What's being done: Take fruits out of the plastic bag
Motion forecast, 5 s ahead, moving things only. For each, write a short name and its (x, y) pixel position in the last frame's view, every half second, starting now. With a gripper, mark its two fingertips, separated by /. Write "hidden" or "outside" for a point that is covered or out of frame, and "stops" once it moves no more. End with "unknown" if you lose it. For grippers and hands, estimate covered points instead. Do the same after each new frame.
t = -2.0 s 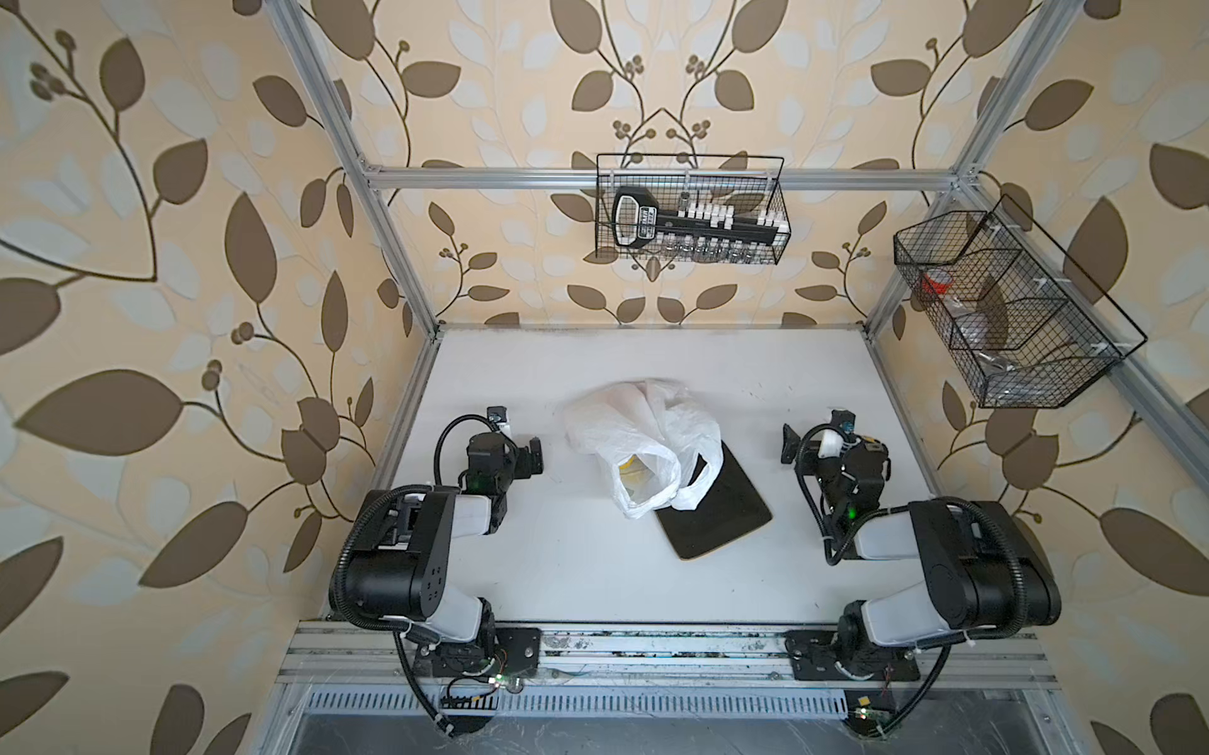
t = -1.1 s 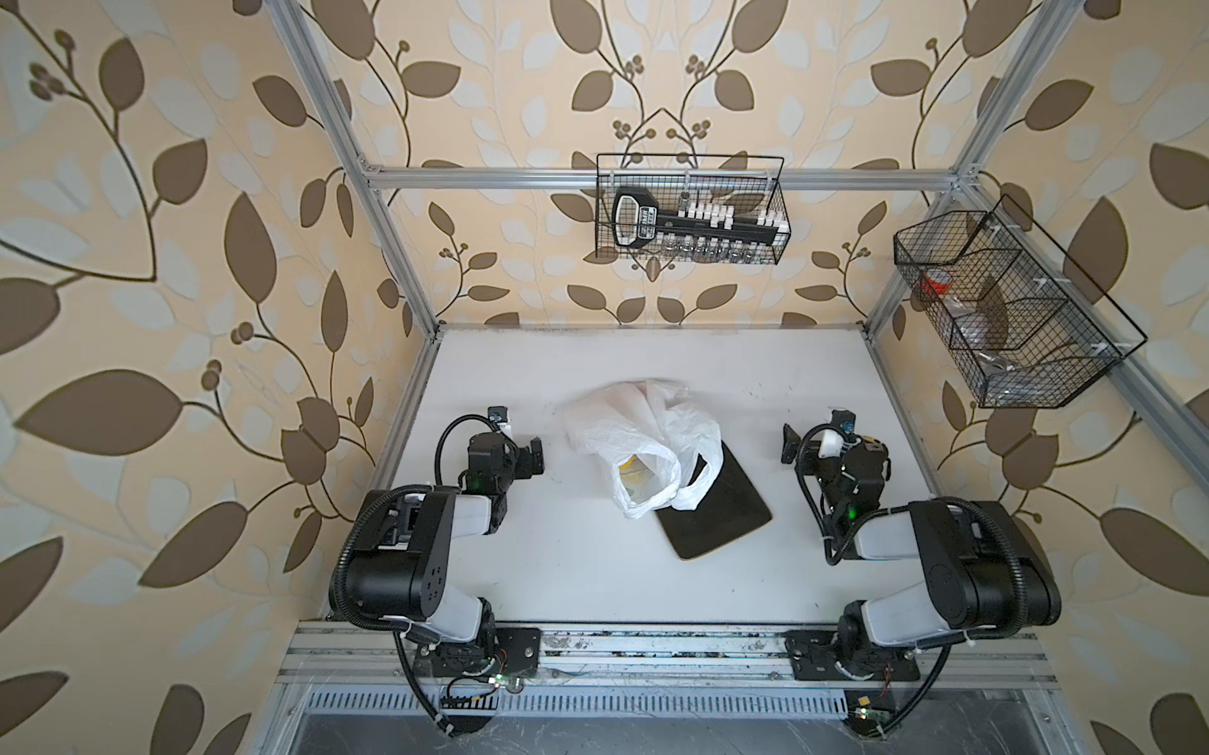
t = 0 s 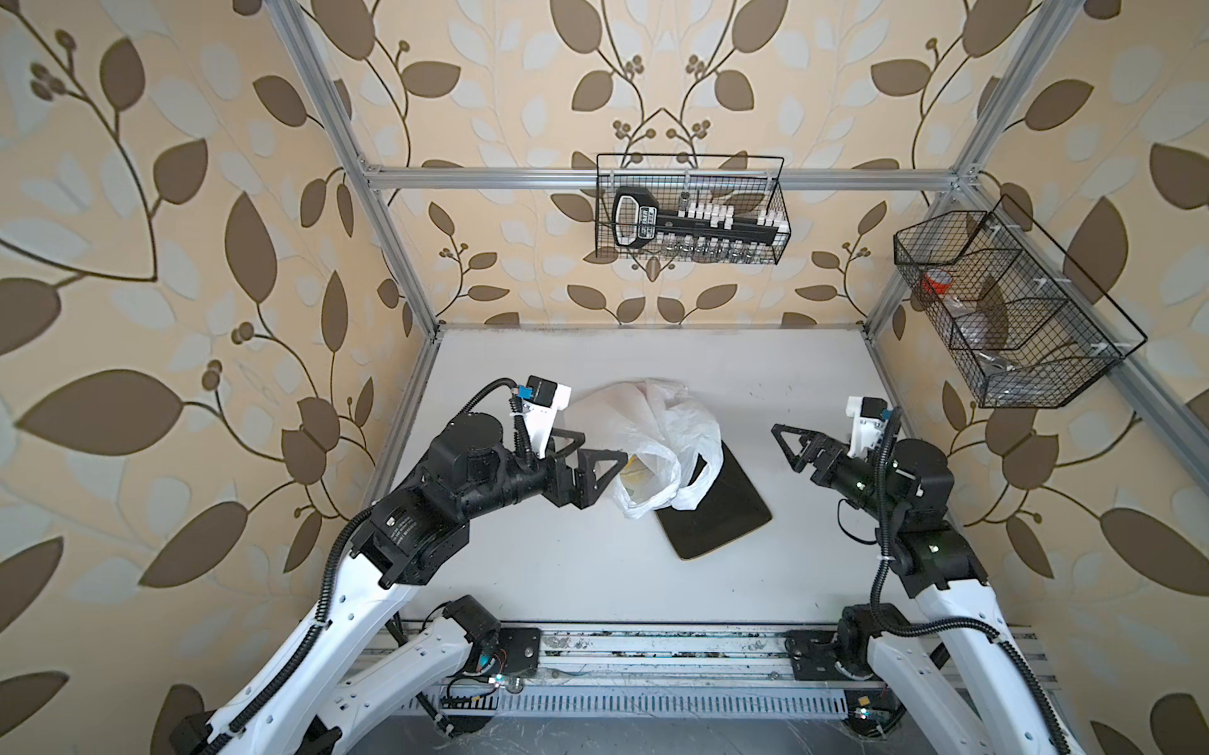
white plastic bag: (644, 444) (644, 444) (646, 442) (653, 429) (651, 431) (640, 434) (638, 431) (629, 419) (602, 376) (591, 349) (589, 372)
orange-yellow pear: (631, 464) hidden hidden (622, 445) (618, 444) (612, 446) (610, 447) (608, 447) hidden hidden hidden
red fruit: hidden hidden hidden hidden (595, 420) (592, 424) (591, 426) (599, 422) (601, 410) hidden (584, 368)
robot's left gripper: (586, 436)/(625, 454) (632, 490)/(671, 531) (641, 474)/(667, 503) (599, 454)/(601, 455) (593, 448)/(594, 448) (589, 452)/(590, 452) (584, 457)/(586, 457) (561, 447)/(563, 447) (526, 319)/(527, 318) (526, 268)/(527, 268) (566, 375)/(568, 374)
robot's right gripper: (775, 427)/(800, 438) (708, 479)/(724, 479) (697, 476)/(704, 477) (723, 457)/(724, 457) (743, 437)/(774, 433) (663, 504)/(687, 459) (662, 501)/(673, 480) (649, 461)/(650, 460) (649, 282)/(650, 282) (634, 218)/(635, 218) (652, 327)/(653, 327)

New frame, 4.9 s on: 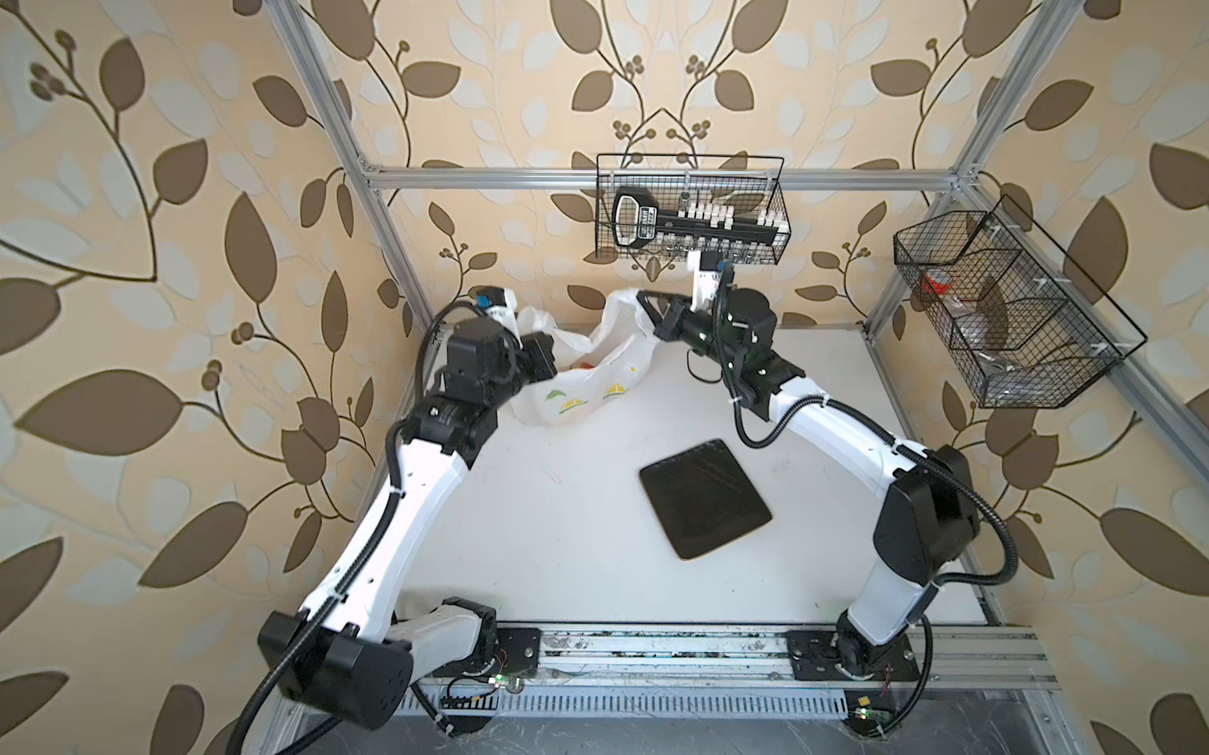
white plastic bag: (584, 364) (611, 405) (612, 417) (608, 420) (589, 434) (586, 440) (575, 446) (575, 446) (573, 447) (566, 449) (563, 452)
orange-yellow pear: hidden hidden (582, 451) (579, 450) (574, 445) (571, 451) (571, 448) (574, 446) hidden hidden (555, 476)
robot's left gripper: (549, 333)/(551, 333) (606, 465)/(607, 465) (597, 475)/(598, 475) (590, 477)/(591, 477) (564, 490)/(565, 490) (559, 501)/(561, 501) (557, 503)/(559, 503) (559, 514)/(560, 514) (556, 530)/(557, 530) stops
robot's right gripper: (638, 288)/(639, 288) (698, 405)/(712, 407) (701, 412)/(715, 403) (601, 474)/(605, 473) (607, 472)/(610, 469) (598, 474)/(601, 465) (584, 463)/(590, 446) (583, 466)/(596, 451) (550, 445)/(573, 442) (540, 441)/(569, 438) (543, 449)/(565, 447)

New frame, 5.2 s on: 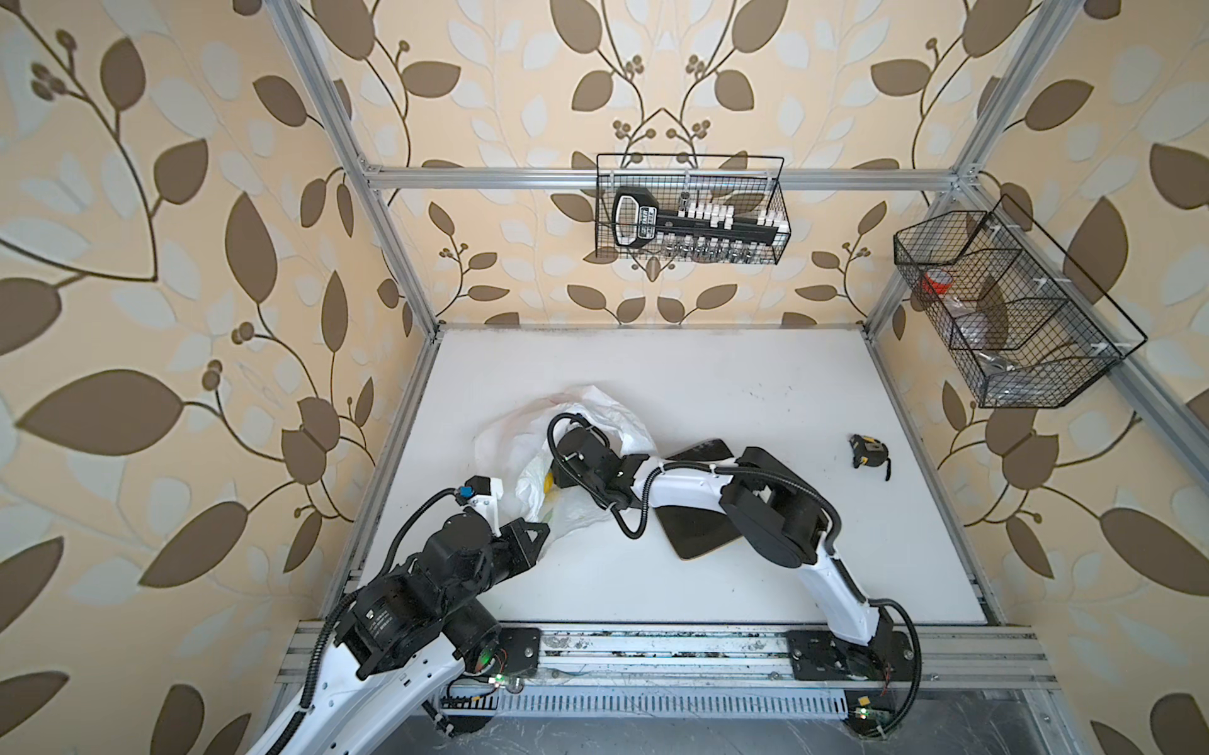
orange-yellow pear: (555, 476) (567, 474) (596, 496) (663, 485) (726, 465) (720, 474) stops
robot's left gripper: (547, 529)/(548, 528) (546, 516)/(547, 516) (552, 502)/(553, 501) (558, 498)/(559, 498) (562, 501)/(563, 501) (564, 501)/(565, 500) (562, 505)/(564, 504) (548, 513)/(565, 504) (549, 509)/(554, 507) (559, 499)/(561, 499) (558, 497)/(559, 497)
robot's right gripper: (551, 457)/(573, 454) (559, 484)/(578, 473) (587, 518)/(601, 498) (653, 503)/(667, 483) (717, 473)/(739, 475) (707, 477)/(737, 479) (684, 474)/(716, 463) (646, 525)/(672, 508) (649, 486)/(650, 485) (640, 425)/(658, 420) (621, 482)/(631, 460)

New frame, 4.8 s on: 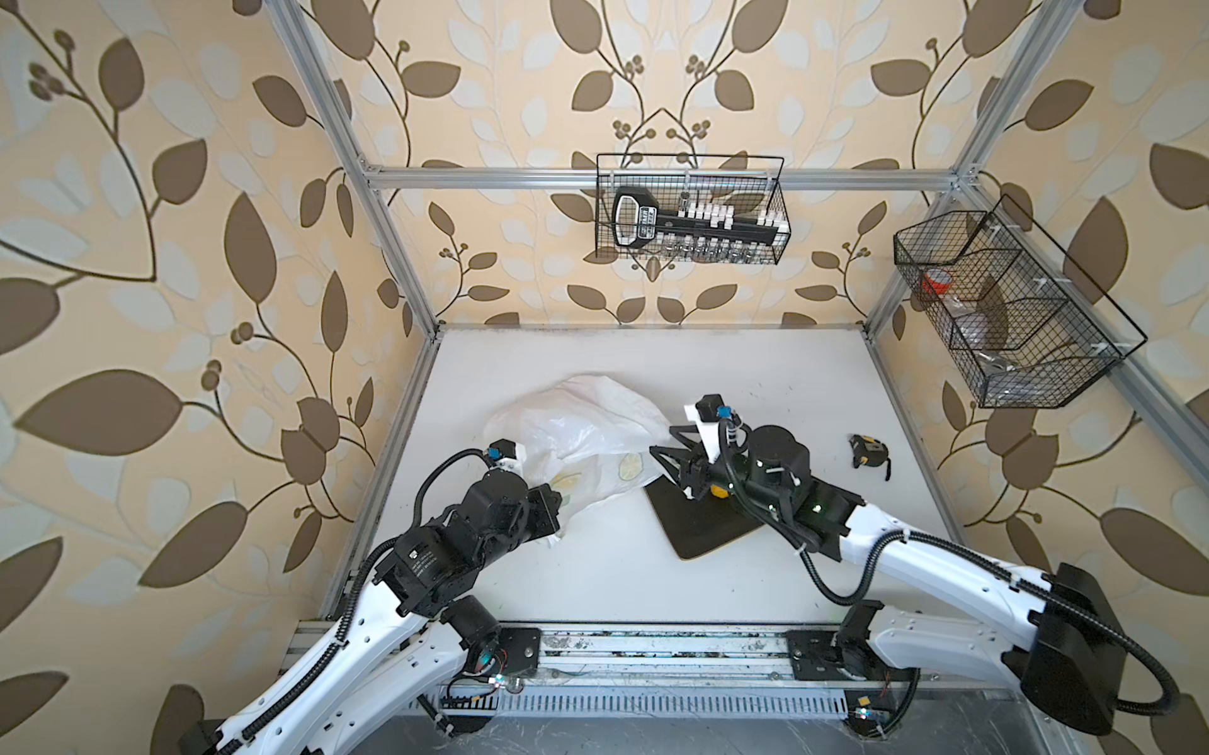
white plastic bag: (576, 444) (576, 449) (569, 455) (565, 455) (559, 458) (552, 459) (543, 461) (549, 467) (571, 476) (588, 481) (593, 481)
yellow lemon with green leaves: hidden hidden hidden (544, 481) hidden hidden hidden (550, 468) (571, 498) (615, 524) (654, 536)
robot's left gripper: (559, 498)/(560, 497) (554, 499)/(556, 499) (543, 506)/(544, 506) (539, 514)/(540, 514) (539, 529)/(540, 528) (535, 539)/(537, 538) (532, 537)/(534, 536) (530, 534)/(531, 533) (540, 513)/(541, 512) (550, 493)/(551, 493) (554, 490)/(555, 490)
robot's right gripper: (650, 450)/(668, 433) (587, 497)/(590, 480) (566, 491)/(567, 480) (577, 480)/(584, 459) (547, 489)/(571, 474) (511, 473)/(541, 464) (512, 478)/(542, 467) (535, 484)/(553, 475) (564, 514)/(579, 501) (623, 547)/(637, 531) (654, 556)/(666, 539)

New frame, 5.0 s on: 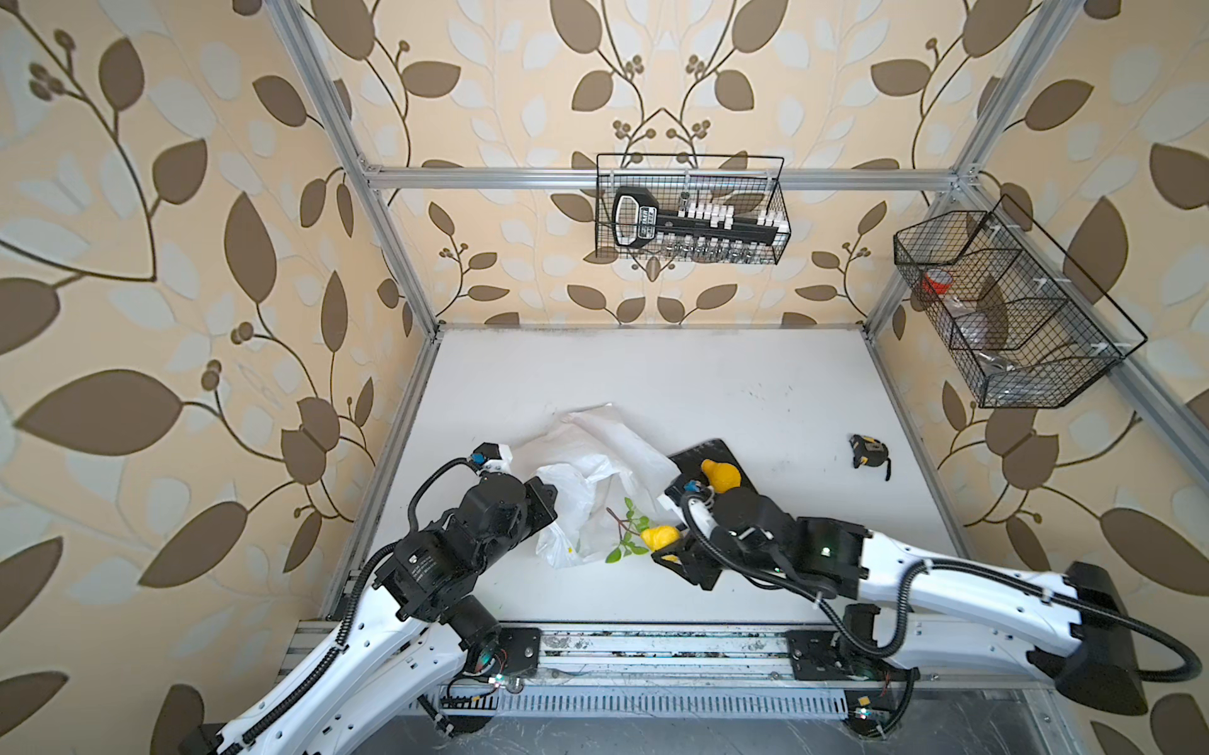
white plastic bag: (593, 481) (603, 485) (603, 485) (603, 485) (603, 485) (600, 485) (597, 485) (589, 485) (580, 481) (570, 476) (568, 471)
yellow lemon with green leaves: (654, 536) (729, 493) (753, 496) (745, 507) stops
robot's left gripper: (554, 490)/(555, 490) (550, 491)/(552, 490) (550, 491)/(551, 490) (551, 492)/(552, 491) (552, 493)/(553, 493) (554, 498)/(555, 497) (549, 501)/(551, 500) (538, 503)/(539, 502) (522, 506)/(524, 505) (517, 506)/(518, 505) (537, 514)/(539, 513)
robot's right gripper: (654, 557)/(666, 539) (720, 509)/(737, 503) (762, 506)/(782, 514) (735, 511)/(759, 522) (737, 491)/(775, 505) (651, 543)/(675, 514) (588, 540)/(608, 525) (578, 524)/(589, 510) (586, 513)/(592, 500) (581, 497)/(589, 482) (569, 496)/(585, 487)

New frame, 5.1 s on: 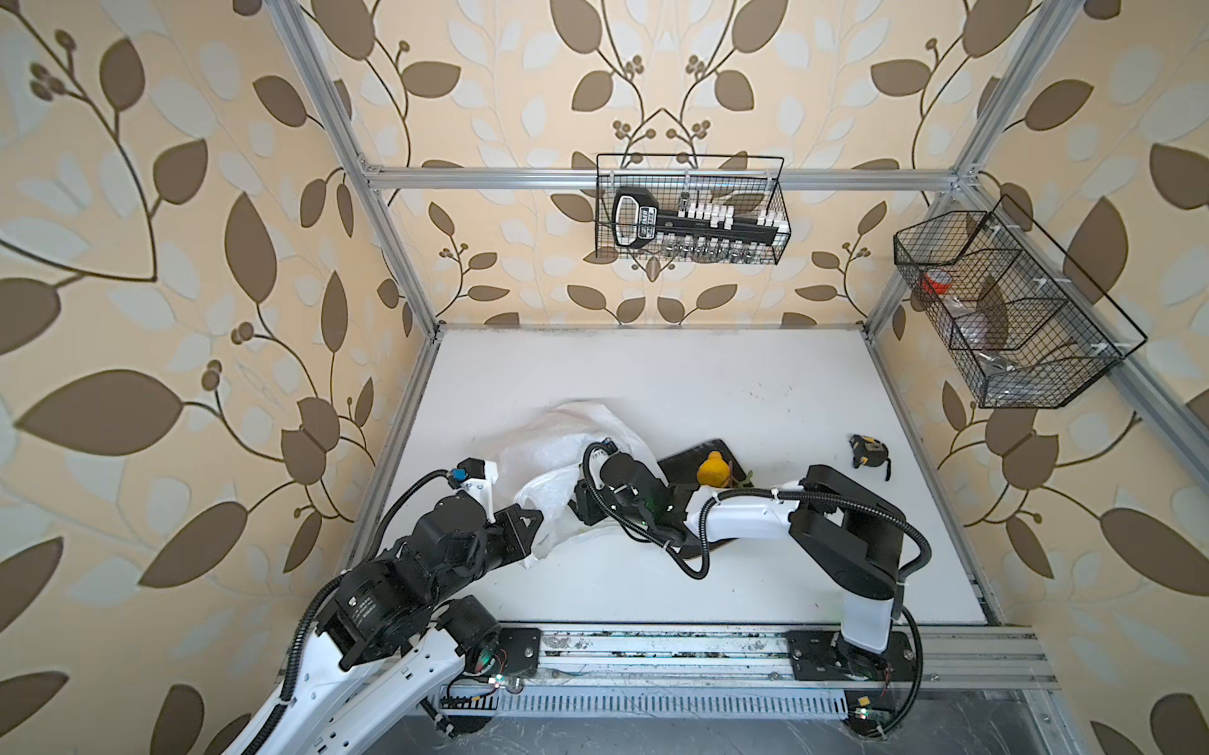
white plastic bag: (569, 470) (572, 462) (566, 456) (558, 452) (563, 460) (576, 478) (583, 488) (581, 495) stops
red fruit: hidden hidden hidden hidden (561, 472) (571, 487) (583, 506) (587, 515) hidden hidden hidden
robot's left gripper: (541, 516)/(542, 515) (550, 514)/(551, 514) (562, 517)/(564, 516) (565, 516)/(567, 515) (548, 512)/(549, 512) (542, 506)/(543, 505) (543, 501)/(544, 501) (542, 513)/(543, 513) stops
robot's right gripper: (562, 492)/(578, 485) (558, 462)/(579, 466) (554, 444)/(581, 455) (544, 432)/(572, 447) (560, 442)/(577, 449) (567, 463)/(584, 465) (578, 488)/(596, 487) (574, 500)/(609, 493) (568, 495)/(599, 487) (567, 504)/(599, 495) (564, 498)/(587, 491)

